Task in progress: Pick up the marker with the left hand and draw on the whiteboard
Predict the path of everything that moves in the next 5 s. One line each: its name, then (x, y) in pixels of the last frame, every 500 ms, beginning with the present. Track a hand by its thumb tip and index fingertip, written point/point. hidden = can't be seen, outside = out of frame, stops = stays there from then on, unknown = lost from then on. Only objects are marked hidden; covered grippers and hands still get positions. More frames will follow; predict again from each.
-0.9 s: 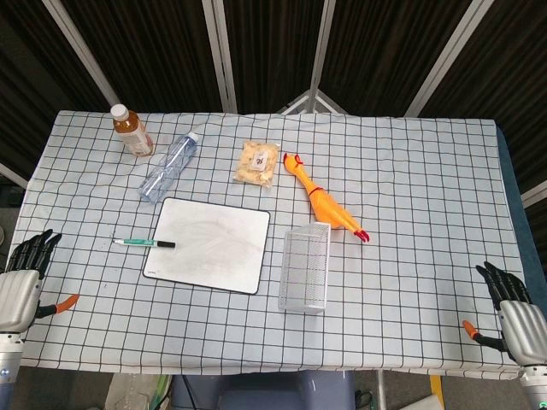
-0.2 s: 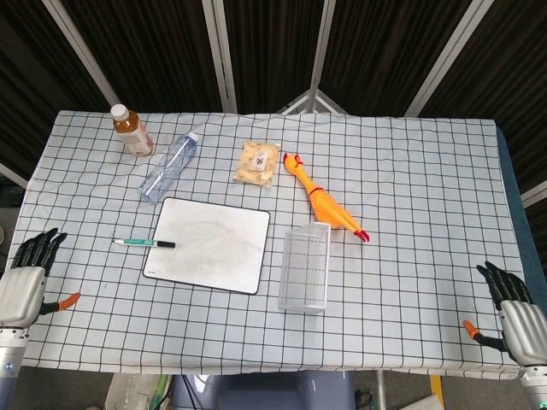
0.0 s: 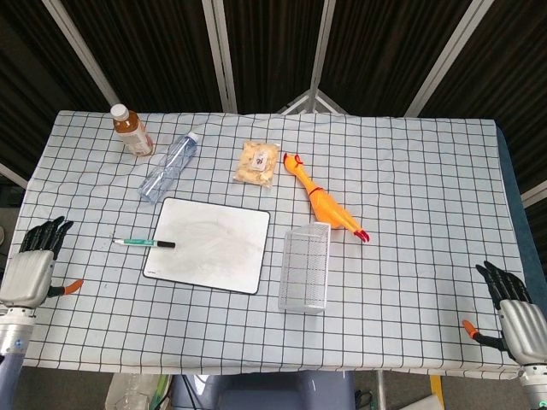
green marker with black cap: (144, 243) (144, 243) (148, 240) (154, 241) (156, 246) (157, 246) (157, 245) (158, 243) (176, 232) (211, 235) (228, 240)
left robot hand: (82, 280)/(73, 222) (109, 254)/(109, 231) (139, 242)/(141, 231) (145, 242)/(147, 228) (151, 245)/(153, 227) (160, 253)/(163, 234) (163, 253)/(166, 238) (165, 249)/(166, 238) (185, 237)/(184, 227) (220, 238)/(217, 229) (236, 243)/(233, 235)

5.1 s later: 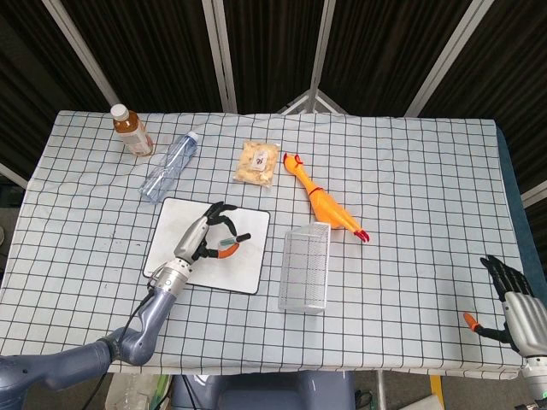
green marker with black cap: (230, 241) (222, 238) (207, 225) (213, 210) (238, 225) (244, 230) (240, 235) (221, 243) (202, 238) (173, 224) (145, 237)
left robot hand: (238, 244)/(235, 236) (230, 242)/(228, 233) (215, 229)/(212, 221) (220, 212)/(216, 204) (246, 227)/(243, 219) (252, 231)/(249, 223) (248, 237)/(245, 229) (228, 247)/(226, 237) (209, 240)/(205, 232) (182, 228)/(178, 218) (151, 242)/(150, 233)

